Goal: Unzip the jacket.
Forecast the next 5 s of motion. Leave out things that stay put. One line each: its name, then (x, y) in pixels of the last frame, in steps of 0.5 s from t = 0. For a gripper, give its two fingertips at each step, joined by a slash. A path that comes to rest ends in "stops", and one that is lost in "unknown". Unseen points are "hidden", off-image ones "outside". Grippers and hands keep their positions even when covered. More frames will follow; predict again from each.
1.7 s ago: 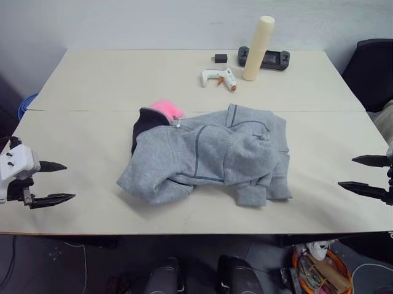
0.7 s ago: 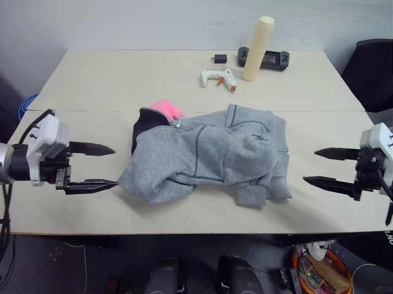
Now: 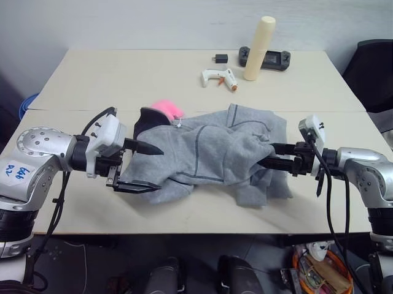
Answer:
grey zip-up jacket: (208, 156) (214, 169) (220, 181) (224, 183) (223, 184) (222, 184) (224, 185) (227, 184) (231, 187) (232, 191) (233, 193)
pink plush keychain: (166, 111) (167, 113) (169, 114) (171, 113) (170, 114) (169, 114) (168, 115) (166, 115) (170, 116) (174, 117) (177, 116)
left gripper: (165, 153)/(162, 187) (168, 152)/(165, 186) (171, 150)/(167, 185) (172, 170)/(164, 203) (172, 191)/(164, 213) (168, 201)/(164, 213) (157, 201)/(155, 207) (146, 198)/(144, 204) (141, 199)/(137, 205) (141, 179)/(137, 197) (151, 147)/(150, 169)
right gripper: (260, 148)/(256, 161) (263, 207)/(260, 215) (266, 266)/(263, 270) (286, 214)/(282, 239) (289, 190)/(283, 207) (298, 177)/(293, 186) (326, 183)/(324, 187) (339, 205)/(337, 209) (340, 237)/(338, 243) (335, 210)/(331, 231) (316, 155)/(306, 190)

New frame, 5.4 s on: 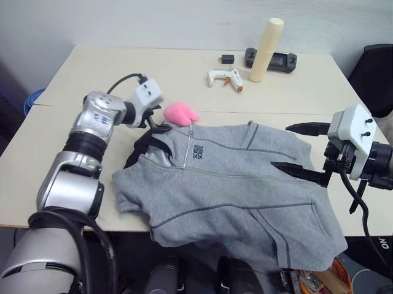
pink plush keychain: (180, 114) (183, 113) (187, 114) (197, 103) (225, 132) (232, 171) (229, 172) (227, 168) (227, 167) (229, 165) (230, 165)
left gripper: (170, 121)/(173, 128) (185, 120)/(178, 130) (192, 116)/(187, 125) (196, 106)/(194, 111) (217, 127)/(215, 134) (216, 148)/(211, 164) (198, 151)/(193, 171) (184, 160)/(180, 180) (184, 158)/(181, 176) (187, 154)/(184, 168) (186, 159)/(183, 174)
right gripper: (285, 129)/(270, 163) (296, 136)/(275, 169) (297, 137)/(274, 169) (296, 140)/(273, 171) (295, 149)/(273, 179) (285, 165)/(266, 194) (259, 165)/(243, 194) (235, 154)/(221, 179) (235, 162)/(228, 176) (237, 161)/(232, 173) (238, 161)/(232, 173)

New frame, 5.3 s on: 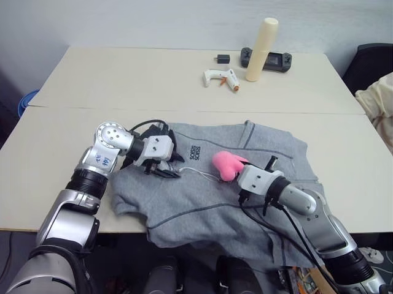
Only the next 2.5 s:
pink plush keychain: (230, 165) hidden hidden hidden (374, 143) (328, 170)
left gripper: (185, 162)/(182, 177) (185, 164)/(182, 179) (184, 165)/(180, 180) (182, 166)/(179, 181) (182, 165)/(181, 186) (124, 143)/(125, 167)
right gripper: (238, 161)/(233, 173) outside outside outside (374, 147)/(370, 155) (377, 178)/(382, 209)

